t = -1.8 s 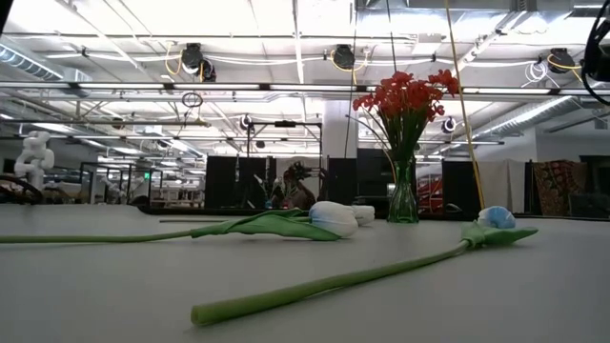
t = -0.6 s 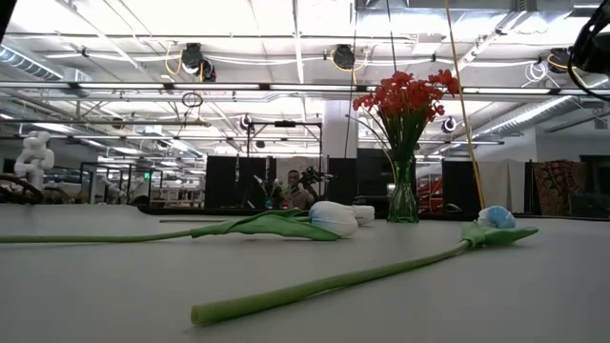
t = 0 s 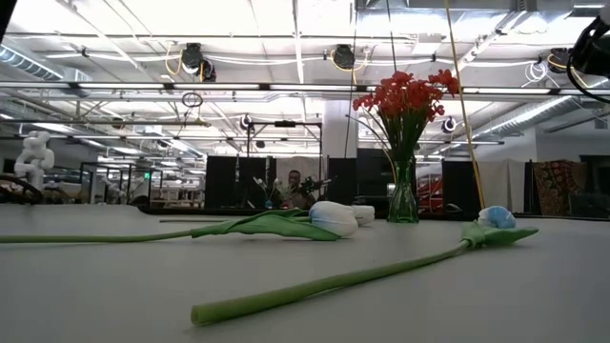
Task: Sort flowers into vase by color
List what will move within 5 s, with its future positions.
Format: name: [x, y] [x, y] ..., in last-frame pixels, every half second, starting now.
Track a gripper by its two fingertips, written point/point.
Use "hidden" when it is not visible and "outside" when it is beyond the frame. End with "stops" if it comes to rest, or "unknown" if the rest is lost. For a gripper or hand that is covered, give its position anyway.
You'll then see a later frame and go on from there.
robot's left gripper: outside outside outside outside outside outside outside outside outside outside [304, 52]/[319, 46]

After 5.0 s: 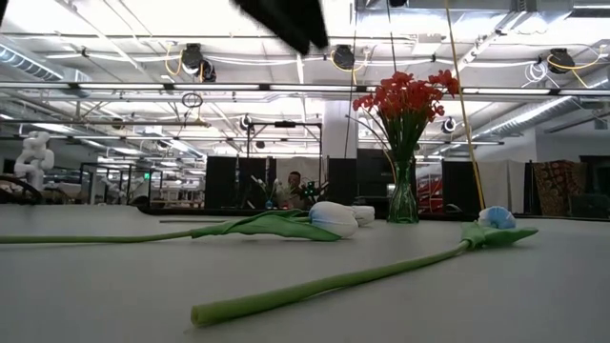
white and blue tulip: [255, 228] [255, 228] [257, 228] [260, 187] [255, 22] hidden hidden hidden hidden hidden hidden
robot's left gripper: [304, 52]/[319, 46] [198, 185]/[195, 205] [199, 226]/[196, 245] [203, 232]/[203, 233] outside outside outside outside outside outside outside

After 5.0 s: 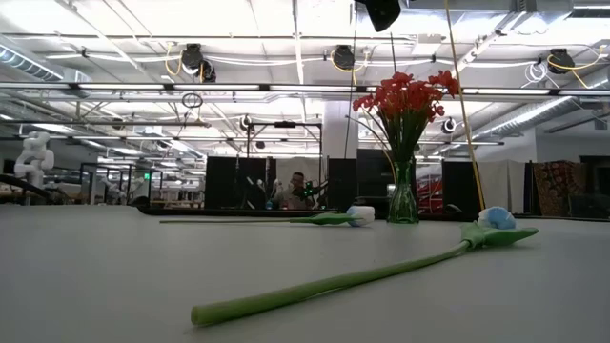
white and blue tulip: [393, 268] [393, 268] [393, 268] [393, 268] [393, 268] [391, 266] [385, 258] [360, 175] [334, 74] [340, 72] [341, 71]
robot's left gripper: outside outside outside [226, 10]/[227, 3] [224, 21]/[226, 13] [224, 21]/[224, 12] [224, 21]/[224, 12] outside outside [236, 31]/[226, 29] [237, 43]/[232, 43]
robot's right gripper: outside outside outside/[343, 7] [410, 5]/[394, 25] [425, 113]/[395, 128] [472, 247]/[433, 243] [472, 250]/[458, 247] [359, 162]/[358, 161] [321, 53]/[321, 53] [319, 65]/[319, 65] [319, 64]/[319, 64]

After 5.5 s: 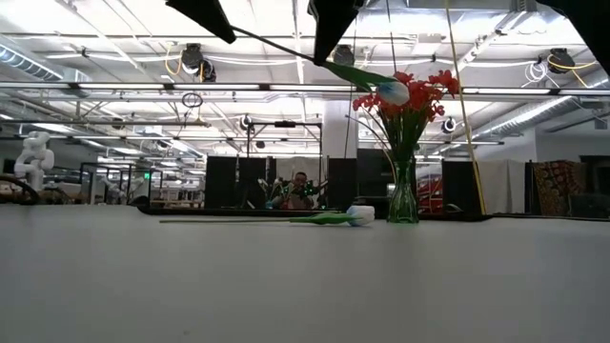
white and blue tulip: [340, 71] [299, 46] hidden hidden hidden hidden hidden hidden hidden hidden hidden
robot's left gripper: [233, 44]/[233, 44] [189, 19]/[189, 19] outside outside outside outside outside outside outside outside outside
robot's right gripper: [319, 64]/[319, 64] [322, 37]/[322, 38] outside outside outside outside outside outside outside outside outside

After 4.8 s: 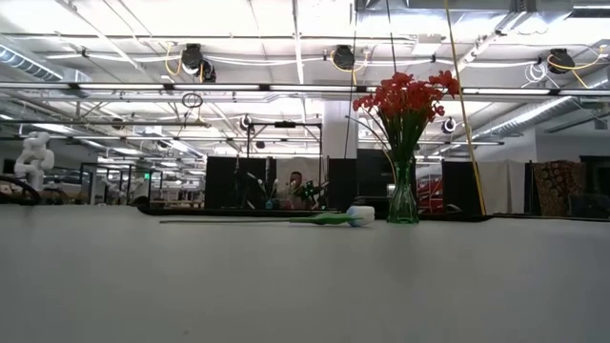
robot's right gripper: outside outside outside outside outside outside outside outside/[278, 4] [264, 66]/[272, 74] [260, 130]/[269, 135] [268, 177]/[277, 177]

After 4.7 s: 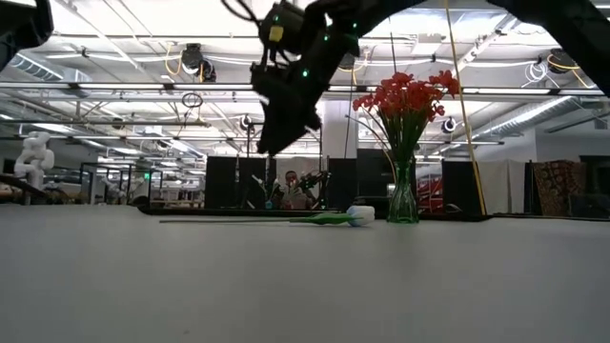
white and blue tulip: [309, 219] [309, 219] [309, 219] [309, 219] [309, 219] [303, 208] [288, 145] [289, 91] [300, 88] [303, 75] [301, 55]
robot's left gripper: outside outside outside outside outside outside outside outside [221, 47]/[209, 36] [242, 53]/[229, 38] [253, 55]/[245, 46]
robot's right gripper: [258, 150]/[268, 153] [271, 183]/[279, 182] [281, 211]/[286, 209] [282, 212]/[286, 212] [290, 215]/[293, 213] [303, 232]/[303, 232] [269, 145]/[269, 145] [274, 95]/[274, 95] [287, 91]/[287, 91] [296, 82]/[296, 82] [292, 55]/[292, 55]

